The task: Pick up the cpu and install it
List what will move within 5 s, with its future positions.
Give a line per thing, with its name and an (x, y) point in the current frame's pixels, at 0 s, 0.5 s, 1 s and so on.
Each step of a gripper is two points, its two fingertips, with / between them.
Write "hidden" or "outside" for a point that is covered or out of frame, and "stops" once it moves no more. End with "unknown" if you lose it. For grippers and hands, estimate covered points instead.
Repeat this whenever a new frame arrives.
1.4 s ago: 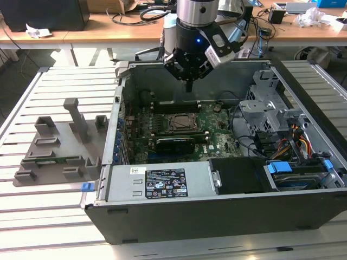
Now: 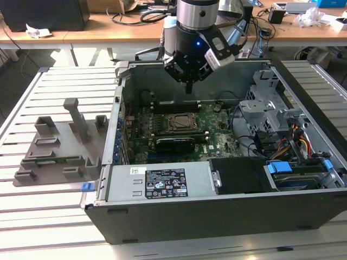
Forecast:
gripper: (189, 95)/(189, 95) (189, 97)/(189, 97) (189, 101)/(188, 101) (189, 105)/(189, 105) (190, 111)/(190, 111) (191, 116)/(190, 116) (191, 119)/(191, 119) (189, 124)/(189, 124) (186, 124)/(186, 124) (186, 125)/(186, 125) (186, 127)/(186, 127)

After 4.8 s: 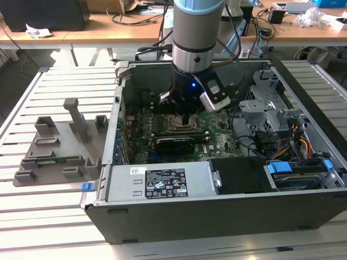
gripper: (186, 126)/(186, 126) (182, 127)/(181, 127) (178, 126)/(178, 126) (177, 129)/(177, 129) (173, 133)/(173, 133) (171, 136)/(171, 136) (168, 134)/(168, 134) (167, 131)/(167, 131) (167, 131)/(166, 131) (166, 126)/(166, 126) (166, 115)/(166, 115)

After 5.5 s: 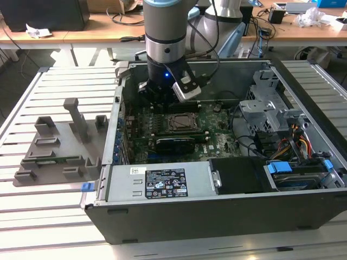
gripper: (166, 114)/(166, 114) (174, 114)/(174, 114) (182, 113)/(182, 113) (182, 113)/(182, 114) (183, 115)/(182, 115) (183, 115)/(183, 115) (183, 117)/(183, 117) (183, 119)/(183, 119) stops

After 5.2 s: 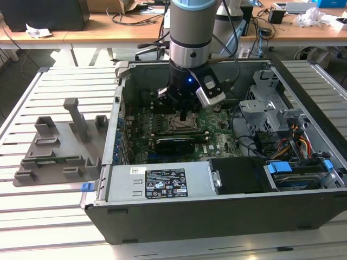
gripper: (184, 121)/(183, 121) (183, 122)/(182, 122) (181, 123)/(181, 123) (180, 124)/(179, 124) (179, 124)/(179, 124) (179, 125)/(179, 125) (179, 125)/(179, 125) (179, 128)/(179, 128) (176, 131)/(176, 131) (172, 134)/(172, 134) (168, 135)/(167, 135)

